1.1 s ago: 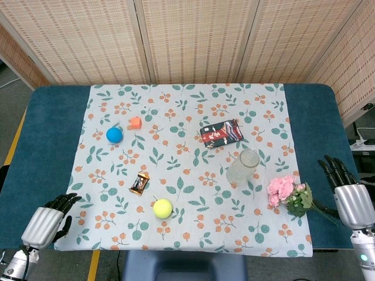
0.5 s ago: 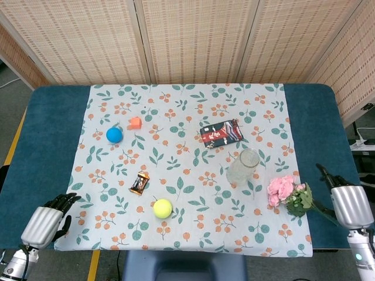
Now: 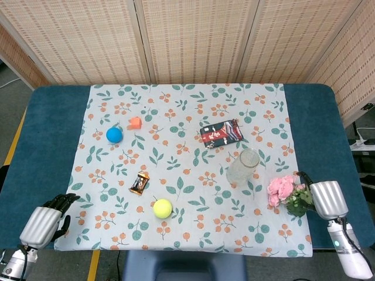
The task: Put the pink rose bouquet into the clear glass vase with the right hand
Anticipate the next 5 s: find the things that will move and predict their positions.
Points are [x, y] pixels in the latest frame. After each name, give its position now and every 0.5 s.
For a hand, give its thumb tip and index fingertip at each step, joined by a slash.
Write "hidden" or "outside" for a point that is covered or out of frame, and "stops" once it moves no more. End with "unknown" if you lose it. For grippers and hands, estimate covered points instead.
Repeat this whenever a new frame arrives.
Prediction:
pink rose bouquet: [294, 197] [294, 197] [291, 194] [287, 186] [287, 186] [264, 183] [246, 164] [240, 152] [234, 146] [239, 145] [248, 146]
right robot hand: [307, 205]/[297, 173] [307, 206]/[300, 178] [302, 203]/[297, 179] [297, 200]/[297, 179] [298, 206]/[303, 181] [280, 203]/[283, 175] [263, 183]/[265, 152] [256, 171]/[258, 139] [252, 164]/[252, 132] [257, 163]/[257, 132] [266, 162]/[264, 132]

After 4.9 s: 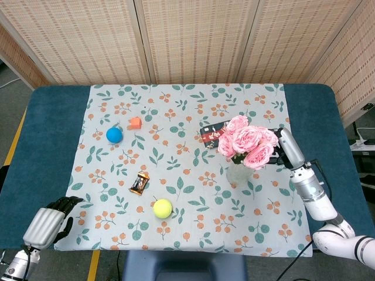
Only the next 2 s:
pink rose bouquet: [247, 144] [248, 152] [248, 158] [260, 171] [265, 176]
right robot hand: [265, 161]/[264, 131] [269, 167]/[264, 137] [270, 170]/[255, 135] [284, 174]/[281, 144] [294, 173]/[297, 145]

